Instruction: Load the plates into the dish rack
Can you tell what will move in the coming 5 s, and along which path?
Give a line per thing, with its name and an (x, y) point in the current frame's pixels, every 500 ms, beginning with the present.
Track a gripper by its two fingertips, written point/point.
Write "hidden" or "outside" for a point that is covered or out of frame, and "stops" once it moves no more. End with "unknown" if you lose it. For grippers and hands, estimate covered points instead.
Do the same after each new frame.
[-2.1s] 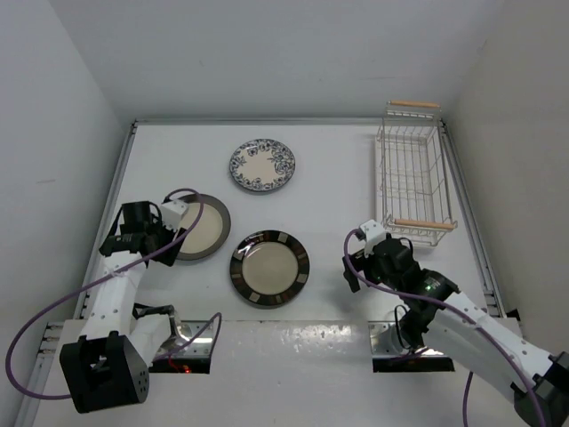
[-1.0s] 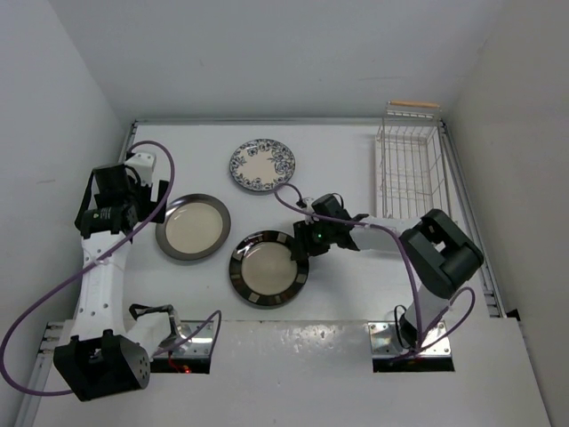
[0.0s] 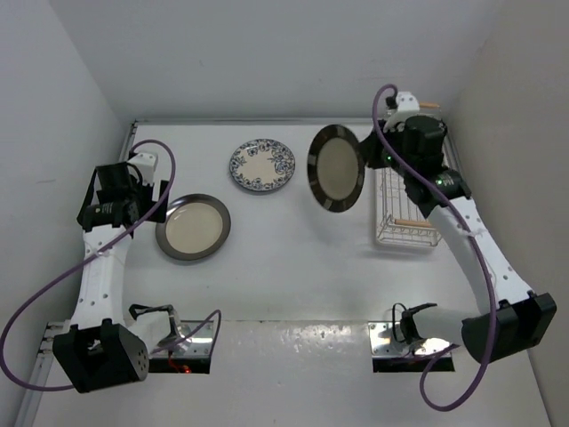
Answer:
dark striped-rim plate: (336, 168) (415, 152) (435, 164) (429, 174) (435, 182) stops
grey-rimmed cream plate: (193, 227) (193, 227) (193, 227) (193, 227) (193, 227) (193, 227) (193, 227) (199, 227) (217, 224) (238, 219) (246, 220)
robot's left gripper: (127, 204)/(161, 210) (129, 202)/(162, 207) (132, 201)/(165, 208) (134, 201)/(167, 208) (135, 201)/(168, 208) (137, 200)/(169, 208) (148, 218)/(176, 225) (161, 225)/(176, 226) (196, 220)/(197, 220) (227, 195)/(227, 196) (227, 190)/(228, 193)
robot's right gripper: (359, 145)/(361, 145) (447, 121)/(449, 121) (461, 139)/(462, 139) (452, 142)/(453, 142) (456, 151)/(457, 151) (450, 161)/(455, 160) (430, 143)/(468, 135) (371, 158)/(403, 140) (305, 205)/(327, 184) (261, 204)/(277, 195) (257, 210)/(258, 209)

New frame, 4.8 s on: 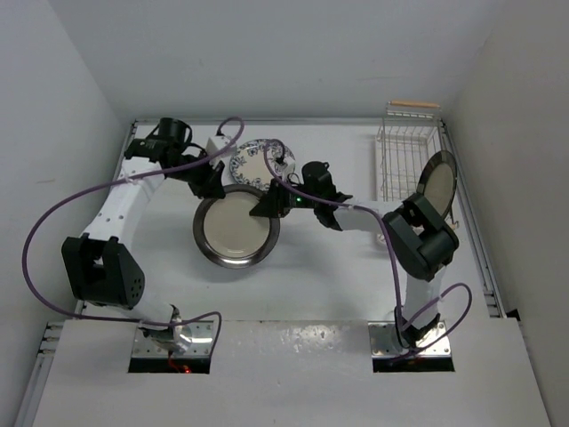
grey-rimmed cream plate: (236, 226) (277, 197) (374, 120) hidden (415, 185) stops
blue floral plate: (262, 165) (262, 165) (262, 165) (262, 165) (262, 165) (262, 165) (262, 165) (262, 165) (263, 165) (267, 168) (295, 158)
robot's left gripper: (227, 196)/(227, 196) (194, 158)/(215, 170) (167, 154)/(192, 162) (166, 156)/(191, 163) (167, 157)/(192, 165) (167, 162)/(191, 169) (157, 167)/(182, 173) (140, 191)/(165, 193) (132, 199)/(157, 199) (132, 198)/(156, 198) (140, 191)/(163, 191)
robot's right gripper: (253, 210)/(254, 209) (291, 191)/(293, 190) (419, 116)/(423, 116) (433, 168)/(437, 168) (429, 179)/(433, 179) (426, 158)/(446, 158) (358, 104)/(387, 102) (290, 155)/(307, 158) (287, 162)/(293, 167) (286, 168)/(286, 168) (323, 154)/(324, 154)

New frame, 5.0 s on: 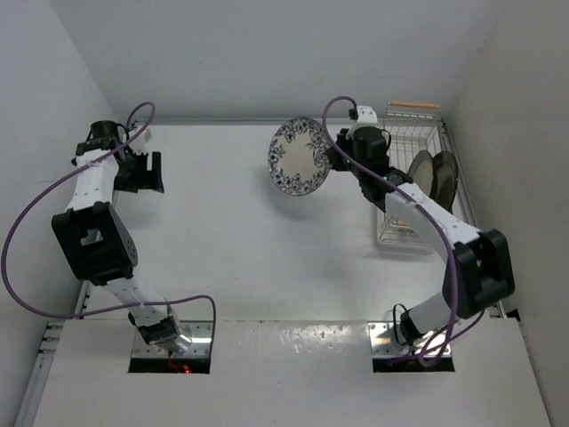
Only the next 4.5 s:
blue floral plate: (300, 156) (378, 138) (416, 139) (414, 149) (400, 175) (398, 185) hidden (398, 187) stops
robot's left gripper: (141, 190)/(164, 190) (154, 181)/(177, 183) (154, 180)/(177, 182) (154, 180)/(177, 182) (154, 180)/(177, 182) (154, 180)/(176, 182) (153, 180)/(176, 182) (154, 195)/(178, 201) (158, 220)/(183, 231) (158, 227)/(182, 239)
robot's right gripper: (329, 150)/(330, 150) (417, 117)/(418, 117) (432, 131)/(433, 131) (426, 138)/(427, 138) (411, 157)/(412, 157) (405, 166)/(410, 165) (389, 144)/(425, 134) (360, 213)/(393, 198) (360, 254)/(389, 250) (362, 255)/(390, 254)

